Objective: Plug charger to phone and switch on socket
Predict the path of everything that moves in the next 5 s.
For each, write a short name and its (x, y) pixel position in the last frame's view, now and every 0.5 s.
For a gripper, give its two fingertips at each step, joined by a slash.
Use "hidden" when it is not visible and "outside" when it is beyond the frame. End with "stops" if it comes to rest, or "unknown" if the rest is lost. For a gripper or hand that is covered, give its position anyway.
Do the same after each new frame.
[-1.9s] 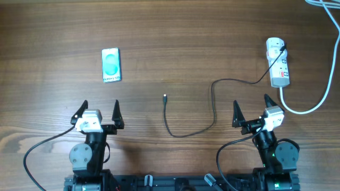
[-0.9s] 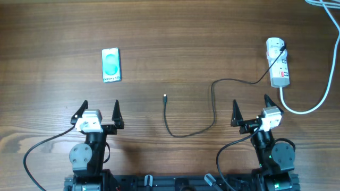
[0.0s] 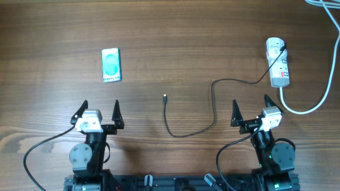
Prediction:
robot's left gripper: (87, 101)/(116, 101) (87, 101)/(116, 101) (87, 101)/(116, 101) (89, 101)/(118, 102) (77, 70)/(111, 71) (96, 41)/(121, 37) (110, 58)/(111, 57) (100, 64)/(123, 59) (99, 60)/(122, 56) (100, 58)/(122, 55) (102, 64)/(121, 61)

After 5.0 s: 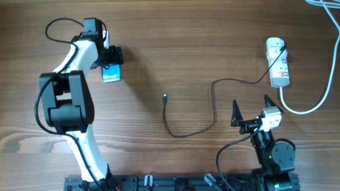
blue-screen Galaxy phone: (112, 65) (124, 72) (137, 79) (143, 81) stops
robot's left gripper: (102, 64)/(121, 61) (109, 70)/(126, 68) (132, 87)/(152, 85) (135, 90)/(158, 87) (137, 94)/(155, 92) (131, 76)/(153, 70) (133, 83)/(155, 77) (133, 80)/(156, 76) stops

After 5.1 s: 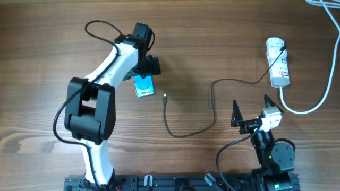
blue-screen Galaxy phone: (143, 80) (143, 80) (143, 80) (143, 80) (142, 80) (142, 77) (142, 76) (147, 73) (155, 68) (159, 71) (161, 73)
robot's left gripper: (131, 76)/(155, 73) (131, 80)/(154, 77) (132, 82)/(152, 79) (132, 80)/(153, 77) (134, 81)/(150, 78) (133, 77)/(148, 71) (135, 77)/(150, 72) (142, 76)/(156, 70) (154, 69)/(161, 61) (156, 74)/(164, 66) (157, 77)/(168, 69)
robot's right gripper: (235, 101)/(264, 95) (235, 101)/(264, 95) (235, 101)/(264, 95) (235, 101)/(264, 95) (235, 101)/(264, 95) (235, 101)/(264, 95) (235, 101)/(264, 95) (231, 103)/(259, 96) (228, 70)/(257, 60) (188, 79)/(202, 80) (157, 87)/(171, 89)

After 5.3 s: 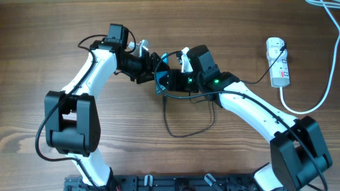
blue-screen Galaxy phone: (161, 73) (162, 73) (162, 70) (164, 55) (167, 47) (171, 48) (173, 49) (175, 49) (175, 49) (176, 49) (166, 64)
robot's left gripper: (157, 77)/(168, 69) (157, 76)/(168, 68) (156, 77)/(169, 68) (166, 53)/(168, 49) (168, 44)/(168, 42) (180, 50)/(180, 49) (176, 49)/(176, 47) (179, 50)/(179, 48) (180, 50)/(180, 50) (181, 50)/(181, 50) (170, 59)/(170, 59)
robot's right gripper: (160, 81)/(168, 82) (163, 81)/(165, 81) (165, 82)/(166, 82) (170, 61)/(170, 61) (167, 62)/(168, 62) (174, 63)/(174, 63) (178, 63)/(178, 63) (179, 64)/(179, 64) (179, 64)/(180, 64) (179, 62)/(181, 64) (194, 47)/(198, 52)

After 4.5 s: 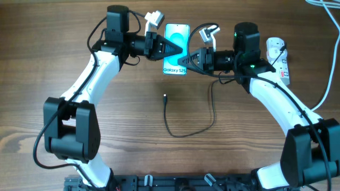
blue-screen Galaxy phone: (176, 49) (166, 64) (166, 95) (172, 118) (177, 121) (178, 120) (178, 120) (178, 119) (179, 117) (181, 108) (184, 88)
robot's left gripper: (181, 50)/(181, 50) (170, 59)/(170, 59) (173, 98)/(173, 98) (177, 124)/(177, 123) (182, 123)/(182, 123) (182, 123)/(182, 122) (182, 121)/(183, 121) (183, 121)/(183, 121) (183, 121)/(183, 120) (186, 109)/(186, 109) (190, 92)/(190, 92)
robot's right gripper: (179, 62)/(181, 64) (194, 47)/(198, 52) (200, 39)/(211, 48) (210, 32)/(224, 44) stops

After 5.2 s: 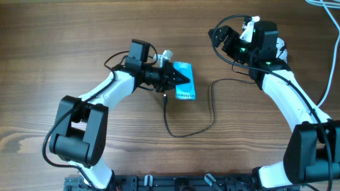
blue-screen Galaxy phone: (184, 81) (170, 73) (154, 68) (142, 68) (131, 68) stops
robot's left gripper: (187, 80)/(188, 80) (174, 73)/(174, 73) (156, 68)/(156, 67) (144, 69)/(144, 69) (134, 68)/(134, 68) stops
robot's right gripper: (210, 32)/(225, 44) (210, 32)/(225, 44) (212, 31)/(221, 51) (179, 77)/(193, 80) (159, 113)/(170, 111) (171, 114)/(171, 114) (158, 111)/(171, 110) (177, 110)/(191, 109) (169, 108)/(176, 108) (171, 106)/(177, 107) (172, 108)/(176, 108)

